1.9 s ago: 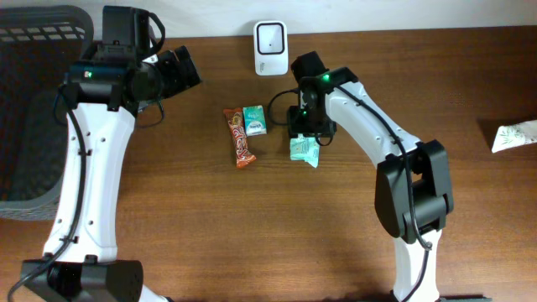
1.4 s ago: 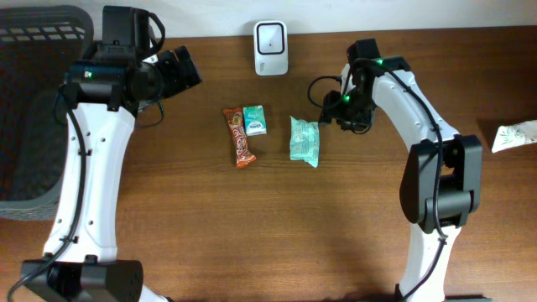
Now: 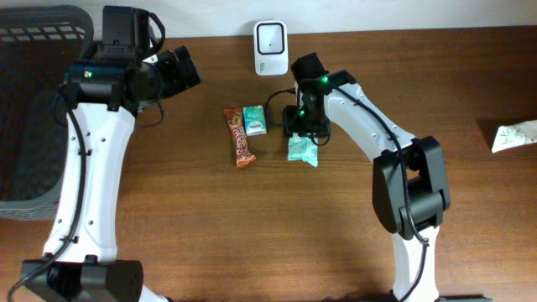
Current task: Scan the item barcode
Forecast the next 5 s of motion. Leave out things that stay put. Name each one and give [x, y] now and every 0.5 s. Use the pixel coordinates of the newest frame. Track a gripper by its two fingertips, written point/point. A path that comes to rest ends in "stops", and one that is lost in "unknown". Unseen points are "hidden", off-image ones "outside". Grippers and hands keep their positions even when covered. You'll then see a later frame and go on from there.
teal wipes packet: [303, 141] [300, 142] [289, 143] [301, 139] [314, 136] [340, 144] [340, 144] [346, 146] [308, 130] [295, 145] [294, 150]
robot's right gripper: [284, 135]/[304, 134] [295, 118]/[313, 119] [301, 139]/[317, 142] [291, 135]/[305, 138] [320, 131]/[321, 131] [325, 134]/[330, 134] [324, 137]/[347, 134] [335, 137]/[358, 137] [308, 114]/[313, 114] [289, 141]/[298, 145] [291, 139]/[310, 144]

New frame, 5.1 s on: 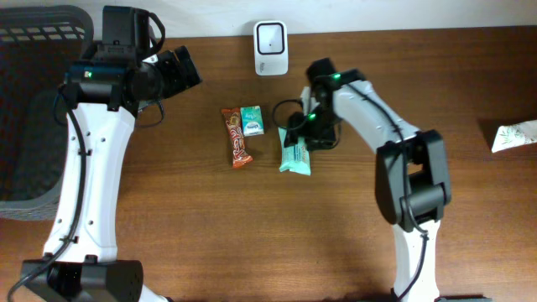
teal wipes packet: [294, 150] [295, 145] [266, 49] [368, 58] [429, 82] [472, 104] [498, 117] stops
small green tissue pack: [252, 121] [252, 121] [252, 121] [252, 121] [252, 121] [252, 121] [256, 123] [267, 129] [301, 130] [298, 123] [294, 112]
robot's right gripper: [286, 147]/[307, 149] [295, 142]/[295, 142] [267, 26]/[267, 26] [350, 38]/[350, 38] [488, 100]/[506, 110] [419, 52]/[451, 69] [261, 108]/[286, 108] [254, 125]/[263, 125] [302, 132]/[314, 133] [301, 131]/[306, 131] [298, 30]/[298, 30]

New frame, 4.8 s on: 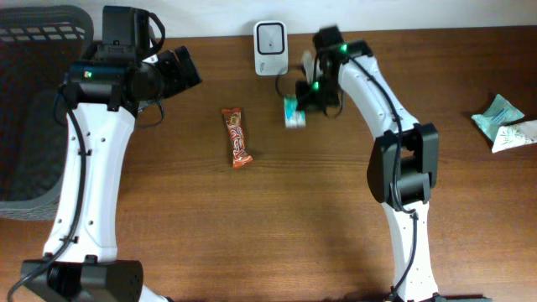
small green tissue pack: [294, 112] hidden hidden hidden hidden hidden [529, 104] stops
red candy bar: [237, 138] [237, 138] [237, 138] [237, 138] [237, 138] [237, 138] [237, 138] [237, 138] [262, 138] [293, 138] [300, 139]
robot's right gripper: [298, 107]/[298, 107] outside [341, 31]/[342, 31] [522, 97]/[524, 98] [508, 100]/[522, 107] [385, 60]/[425, 73] [252, 113]/[280, 115] [224, 138]/[246, 139] [227, 137]/[244, 138] [291, 137]/[291, 137] [291, 138]/[309, 138]

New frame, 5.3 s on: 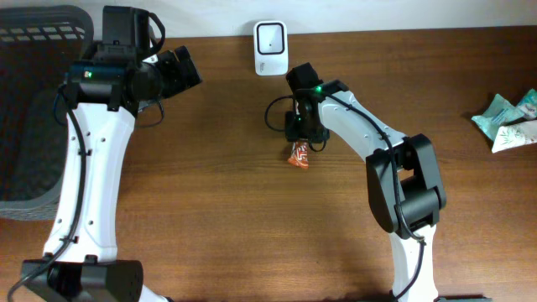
red candy bar: [300, 140] [294, 133] [294, 106] [294, 64] [294, 23] [473, 115] [527, 166] [527, 169] hidden hidden [527, 169]
robot's right gripper: [292, 138]/[304, 138] [290, 103]/[290, 103] [285, 128]/[308, 124] [287, 128]/[288, 128] [273, 40]/[273, 40] [510, 117]/[510, 117] outside [535, 94]/outside [409, 129]/[464, 146] [401, 130]/[455, 137] [378, 171]/[423, 166]

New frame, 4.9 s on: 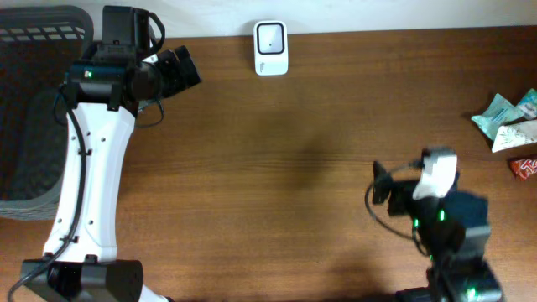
robot's left gripper: [153, 92]/[194, 71] [153, 91]/[194, 70] [153, 91]/[194, 70] [153, 91]/[194, 70] [153, 93]/[194, 72] [150, 109]/[199, 111] [145, 185]/[194, 191] [130, 185]/[179, 185] [132, 194]/[177, 190] stops
robot's right gripper: [377, 165]/[423, 160] [390, 178]/[436, 177] [386, 181]/[430, 180] stops

